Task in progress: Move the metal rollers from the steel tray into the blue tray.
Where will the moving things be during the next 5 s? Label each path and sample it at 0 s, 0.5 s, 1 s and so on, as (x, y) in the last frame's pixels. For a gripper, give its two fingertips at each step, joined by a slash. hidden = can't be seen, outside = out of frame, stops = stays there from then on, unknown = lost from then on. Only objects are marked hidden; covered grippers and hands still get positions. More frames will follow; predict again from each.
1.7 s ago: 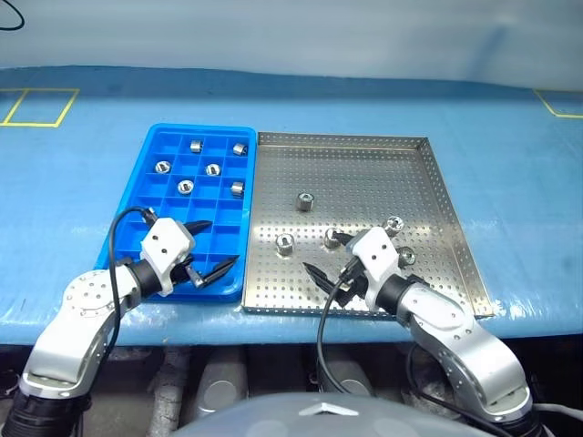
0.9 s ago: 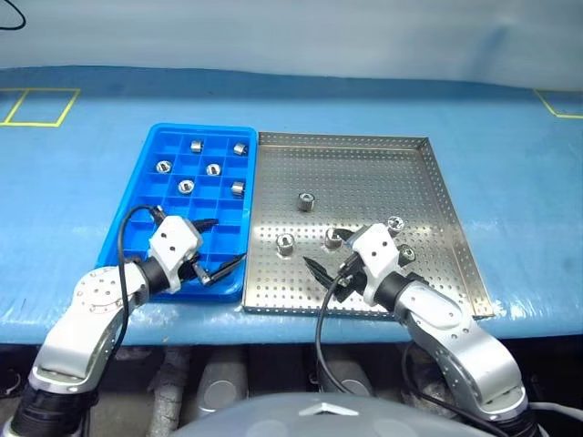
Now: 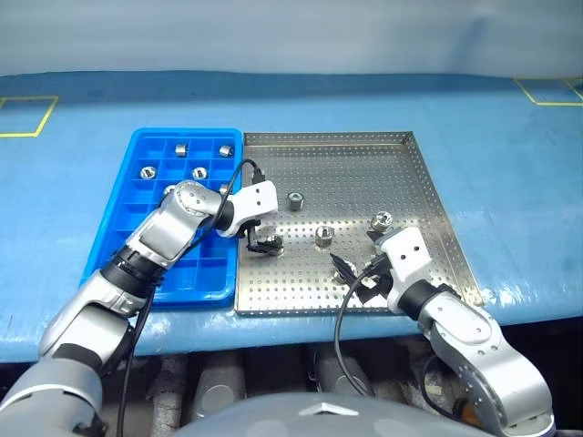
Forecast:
metal roller: (275, 244) (276, 245) (276, 246) (275, 247) (275, 248) (259, 223) (207, 193) (152, 216) (147, 213) (157, 199) (144, 206)
metal roller: (295, 200) (295, 200) (295, 200) (295, 200) (294, 200) (294, 200) (299, 201) (310, 202) (311, 202) (307, 201) (305, 201)
left gripper: (274, 227)/(281, 246) (275, 231)/(279, 246) (276, 234)/(276, 251) (278, 239)/(276, 262) (280, 244)/(277, 266) (263, 217)/(267, 231) (212, 188)/(224, 195) (158, 209)/(169, 213) (151, 207)/(164, 210) (159, 193)/(172, 197) (142, 201)/(157, 202)
right gripper: (330, 253)/(366, 231) (327, 251)/(364, 230) (326, 251)/(362, 229) (324, 251)/(360, 229) (322, 250)/(360, 229) (320, 250)/(357, 229) (302, 252)/(337, 229) (277, 255)/(307, 227) (278, 258)/(308, 230) (281, 259)/(311, 232) (284, 259)/(315, 234)

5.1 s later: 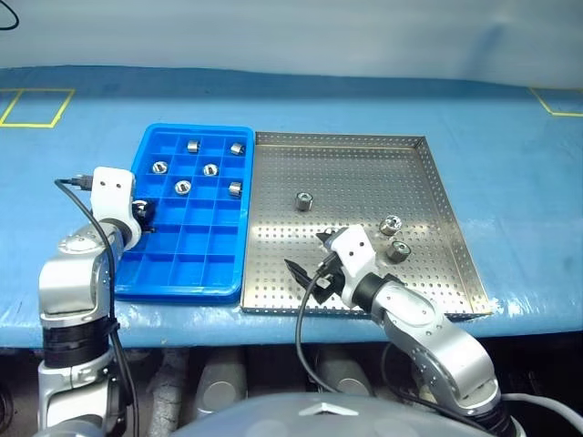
metal roller: (139, 208) (148, 208) (146, 210) (141, 211) (137, 213) (133, 216) (135, 215) hidden (177, 195) (173, 196) (170, 198)
metal roller: (304, 201) (304, 201) (303, 201) (300, 201) (293, 198) (286, 194) (269, 174) (186, 178) (149, 224) (146, 240) (145, 242)
metal roller: (332, 237) (332, 237) (330, 237) (328, 237) (326, 236) (323, 236) (323, 236) hidden (356, 243) (353, 243) (351, 242)
metal roller: (398, 251) (399, 252) (397, 251) (395, 249) (394, 248) (392, 247) (393, 247) (404, 254) (417, 263) stops
left gripper: (138, 203)/(153, 204) (138, 200)/(168, 202) (217, 185)/(242, 199) (287, 178)/(303, 201) (287, 182)/(298, 200) (287, 187)/(292, 198) (268, 168)/(278, 177) (180, 177)/(200, 183) (144, 223)/(165, 227) (140, 239)/(160, 241) (138, 241)/(161, 245)
right gripper: (284, 259)/(316, 234) (281, 258)/(312, 231) (286, 256)/(318, 231) (290, 254)/(323, 231) (291, 253)/(325, 229) (292, 251)/(326, 228) (291, 252)/(325, 229) (261, 251)/(291, 220) (242, 260)/(266, 223) (238, 263)/(261, 226) (242, 262)/(267, 227)

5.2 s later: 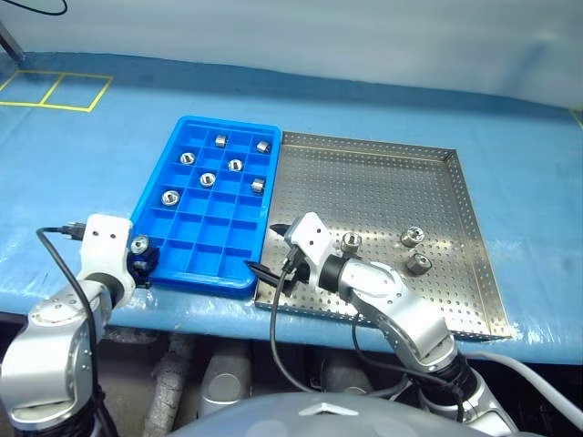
metal roller: (170, 198) hidden (140, 212) (125, 220) (123, 221) (123, 221) (148, 208) (169, 198) hidden hidden (158, 204)
metal roller: (140, 245) hidden (125, 271) (112, 282) (110, 283) (110, 283) hidden hidden hidden hidden hidden
metal roller: (351, 242) (350, 241) (329, 237) (317, 233) (316, 233) (308, 214) (218, 191) (172, 221) hidden hidden hidden
metal roller: hidden hidden (351, 273) (339, 268) (339, 268) (339, 268) hidden hidden hidden hidden (358, 280)
metal roller: (419, 264) (416, 262) hidden (383, 242) (382, 241) (382, 241) (400, 252) (416, 262) (415, 261) (413, 259) (410, 257)
left gripper: (133, 244)/(158, 249) (180, 191)/(224, 202) (289, 188)/(309, 221) (314, 208)/(324, 242) (313, 222)/(320, 239) (303, 205)/(310, 221) (209, 189)/(227, 198) (164, 218)/(184, 225) (168, 211)/(196, 219) (176, 201)/(214, 210) (248, 185)/(288, 202)
right gripper: (244, 261)/(270, 227) (253, 256)/(281, 224) (318, 259)/(353, 236) (321, 261)/(358, 241) (317, 256)/(355, 236) (313, 253)/(351, 232) (268, 244)/(300, 215) (251, 256)/(276, 221) (253, 254)/(280, 221) (257, 251)/(286, 221) (301, 226)/(336, 205)

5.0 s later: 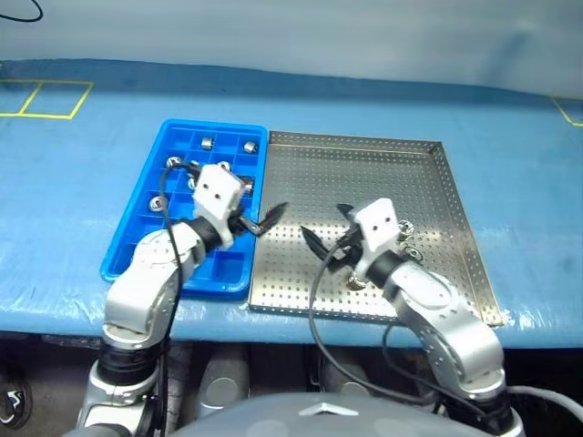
metal roller: (158, 204) (132, 218) (133, 217) (138, 214) (147, 210) (145, 210) (150, 208) (146, 210) (146, 210) (144, 211) (152, 207)
metal roller: hidden (118, 278) (119, 277) (124, 273) (131, 268) (129, 268) hidden (130, 268) (130, 268) (128, 269) hidden
metal roller: hidden (152, 247) (152, 246) (157, 243) (164, 239) (163, 239) (168, 238) (164, 239) (164, 240) (163, 240) (168, 237)
metal roller: (358, 280) (342, 270) (343, 269) (347, 271) (352, 274) (352, 274) (354, 276) (352, 273) (352, 270) (342, 245) (305, 193)
metal roller: (410, 257) (386, 244) (387, 245) (393, 248) (400, 252) hidden (404, 254) hidden (400, 252) hidden hidden
left gripper: (248, 185)/(288, 202) (299, 199)/(324, 234) (296, 204)/(320, 239) (290, 223)/(310, 261) (292, 229)/(311, 269) (285, 210)/(309, 249) (279, 209)/(304, 248) (289, 211)/(312, 252) (290, 212)/(313, 253) (280, 212)/(304, 253) (232, 210)/(263, 243)
right gripper: (301, 226)/(336, 205) (343, 261)/(387, 244) (322, 275)/(356, 256) (325, 277)/(354, 259) (337, 274)/(355, 263) (325, 224)/(336, 218) (335, 239)/(343, 233) (334, 271)/(359, 253) (336, 272)/(360, 258) (329, 246)/(350, 235) (291, 196)/(310, 186)

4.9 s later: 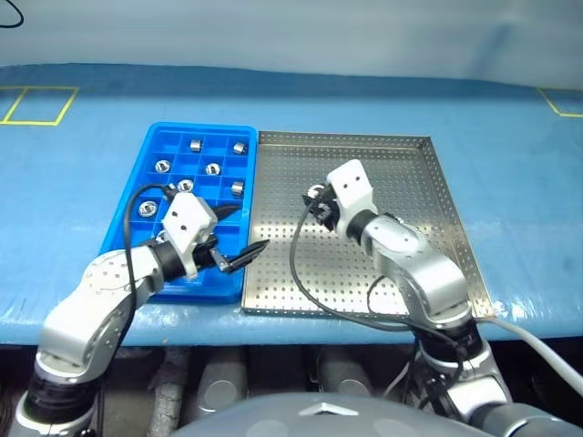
metal roller: (148, 208) (168, 199) (175, 196) (183, 193) (185, 192) (179, 195) (150, 209) (125, 222) stops
metal roller: hidden hidden hidden hidden hidden (155, 250) (133, 266) (112, 283) (109, 286) (109, 285) hidden
metal roller: (165, 239) (182, 229) (188, 227) (195, 224) (197, 224) hidden hidden (140, 254) (141, 253) (143, 252) hidden
metal roller: (317, 194) (255, 189) (241, 193) (228, 197) (234, 204) (230, 208) hidden (179, 226) (180, 225) stops
metal roller: hidden (417, 263) (424, 268) (430, 273) (432, 275) hidden (393, 244) (385, 242) (381, 241) (374, 232) (356, 208)
left gripper: (240, 207)/(270, 240) (203, 225)/(239, 253) (196, 227)/(234, 254) (189, 230)/(229, 254) (196, 226)/(235, 252) (217, 214)/(253, 243) (267, 201)/(295, 235) (304, 204)/(324, 242) (310, 212)/(328, 250) (302, 212)/(321, 249) (283, 209)/(306, 243)
right gripper: (302, 196)/(322, 187) (243, 195)/(261, 183) (231, 198)/(247, 186) (218, 201)/(234, 189) (218, 205)/(238, 186) (251, 188)/(281, 166) (331, 203)/(363, 194) (371, 226)/(404, 226) (367, 233)/(398, 230) (354, 228)/(383, 222) (338, 206)/(365, 201)

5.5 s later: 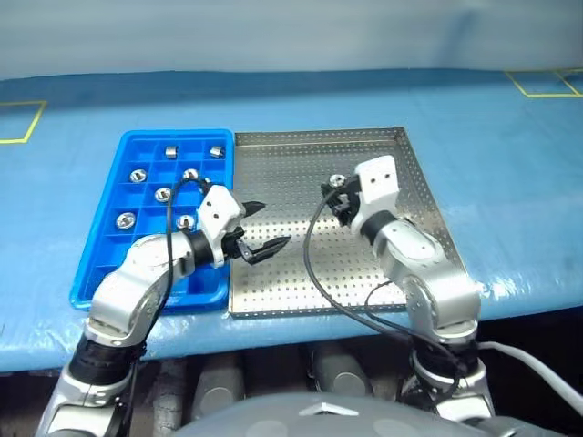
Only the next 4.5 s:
metal roller: (126, 220) (159, 203) (171, 197) (171, 197) (170, 198) (149, 208) (125, 221) (117, 226) (119, 225) (122, 222)
metal roller: hidden hidden hidden hidden (149, 254) (132, 267) (112, 283) (106, 288) (107, 287) (110, 285)
metal roller: hidden (186, 228) (186, 228) (186, 228) hidden hidden (146, 251) (139, 256) (140, 255) (143, 252)
metal roller: (186, 222) (225, 208) (225, 208) (225, 208) (223, 209) hidden hidden (177, 226) (179, 225) (182, 223)
metal roller: (338, 183) (268, 196) (240, 217) (237, 226) (238, 233) hidden hidden hidden hidden hidden
left gripper: (265, 205)/(291, 237) (206, 221)/(241, 247) (191, 229)/(229, 253) (197, 227)/(233, 253) (211, 218)/(245, 245) (263, 205)/(290, 237) (302, 206)/(323, 241) (308, 214)/(327, 250) stops
right gripper: (322, 185)/(348, 179) (255, 203)/(278, 191) (228, 225)/(250, 210) (224, 234)/(248, 218) (236, 226)/(263, 211) (304, 215)/(334, 208) (356, 214)/(385, 211) (356, 215)/(381, 209) (354, 216)/(377, 207) (356, 219)/(375, 208)

